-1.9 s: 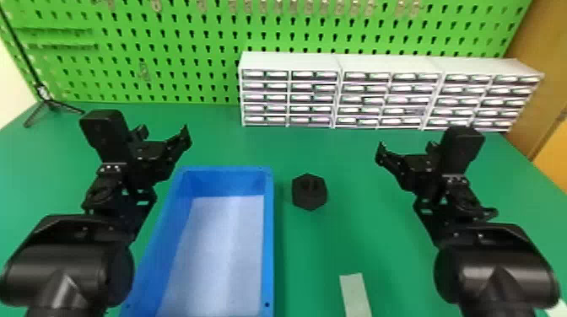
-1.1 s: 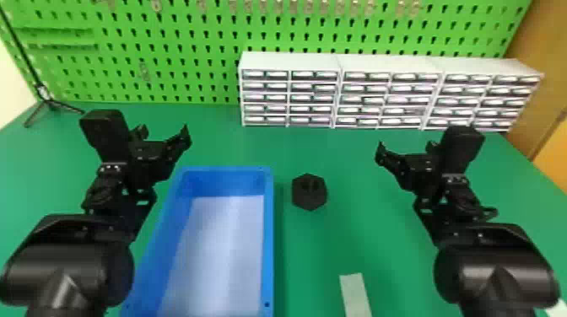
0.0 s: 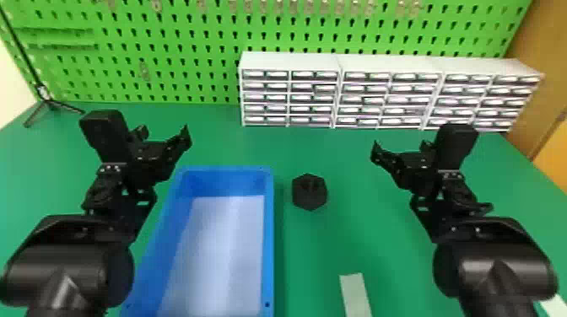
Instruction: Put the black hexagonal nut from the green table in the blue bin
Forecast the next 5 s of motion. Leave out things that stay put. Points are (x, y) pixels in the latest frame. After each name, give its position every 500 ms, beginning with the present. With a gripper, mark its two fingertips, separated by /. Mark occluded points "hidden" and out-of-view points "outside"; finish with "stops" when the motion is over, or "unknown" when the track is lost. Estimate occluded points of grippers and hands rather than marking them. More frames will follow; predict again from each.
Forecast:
robot's right gripper: (376, 142)/(420, 142) (357, 136)/(397, 129) (342, 159)/(375, 142) (345, 183)/(372, 159) (343, 201)/(367, 175) (339, 206)/(362, 180) (341, 205)/(364, 178) (341, 205)/(364, 178) (337, 200)/(359, 172) (318, 189)/(337, 156) (300, 194)/(316, 160)

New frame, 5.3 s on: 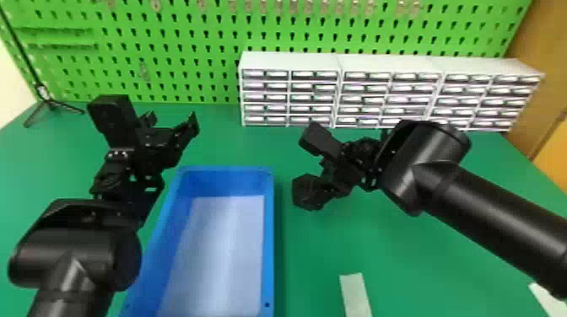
black hexagonal nut: (309, 191) (309, 191) (309, 191) (309, 191) (309, 191) (309, 191) (307, 193) (304, 196) (307, 187) (329, 157) (313, 135)
robot's left gripper: (158, 114)/(194, 114) (160, 109)/(197, 110) (161, 108)/(197, 108) (159, 107)/(196, 108) (159, 106)/(195, 107) (159, 104)/(195, 105) (158, 102)/(194, 103) (157, 103)/(193, 103) (155, 106)/(191, 106) stops
robot's right gripper: (305, 201)/(320, 167) (303, 200)/(318, 167) (292, 198)/(309, 166) (291, 209)/(308, 177) (290, 216)/(307, 185) (291, 219)/(308, 189) (291, 216)/(303, 196) (292, 211)/(298, 202) (296, 199)/(301, 191) (317, 172)/(323, 164) (319, 139)/(326, 131)

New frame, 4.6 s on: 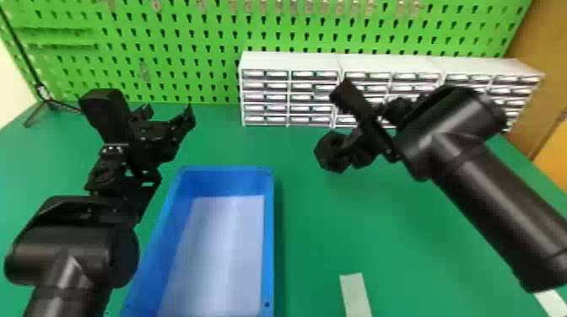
black hexagonal nut: (334, 151) (307, 131) (269, 132) (227, 166) (214, 201) (214, 217) (212, 239) (213, 244) stops
robot's left gripper: (154, 107)/(190, 107) (153, 109)/(189, 109) (144, 109)/(180, 109) (114, 118)/(151, 117) (102, 126)/(140, 125) (106, 127)/(144, 126) (110, 125)/(145, 125) (111, 125)/(146, 125) (111, 126)/(146, 126) (113, 127)/(148, 126) (117, 125)/(151, 124)
robot's right gripper: (322, 164)/(328, 156) (311, 136)/(317, 128) (252, 147)/(259, 137) (208, 183)/(215, 173) (201, 218)/(208, 207) (200, 238)/(207, 227) (202, 240)/(215, 217) (205, 240)/(223, 209) (209, 234)/(228, 204) (235, 189)/(255, 167) (281, 150)/(304, 134)

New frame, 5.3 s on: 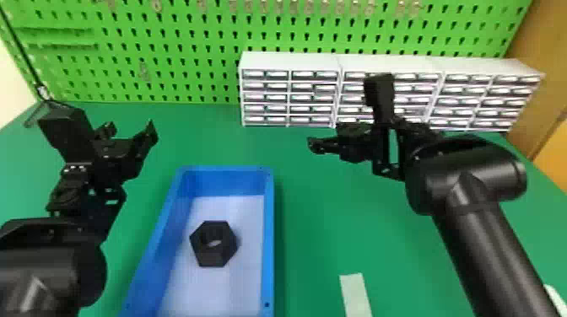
robot's left gripper: (117, 124)/(151, 123) (117, 125)/(152, 124) (122, 125)/(156, 123) (133, 133)/(166, 132) (149, 137)/(180, 136) (147, 140)/(179, 140) (149, 144)/(181, 144) (155, 147)/(186, 147) stops
robot's right gripper: (307, 139)/(333, 128) (334, 127)/(364, 122) (346, 130)/(378, 125) (362, 140)/(395, 138) (373, 143)/(407, 142) (364, 156)/(399, 155) stops

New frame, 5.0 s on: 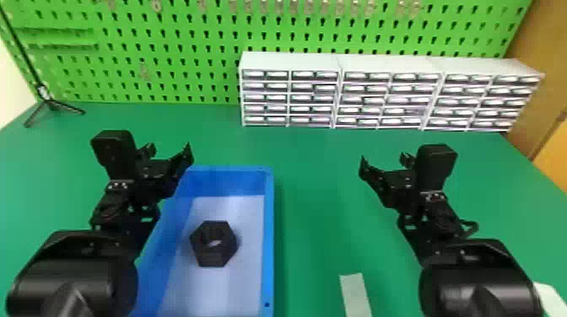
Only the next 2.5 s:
robot's left gripper: (157, 146)/(188, 146) (155, 146)/(186, 146) (144, 144)/(176, 145) (140, 142)/(173, 142) (141, 141)/(174, 141) (136, 139)/(169, 139)
robot's right gripper: (364, 157)/(399, 154) (367, 157)/(402, 155) (371, 157)/(407, 155) (376, 156)/(412, 154) stops

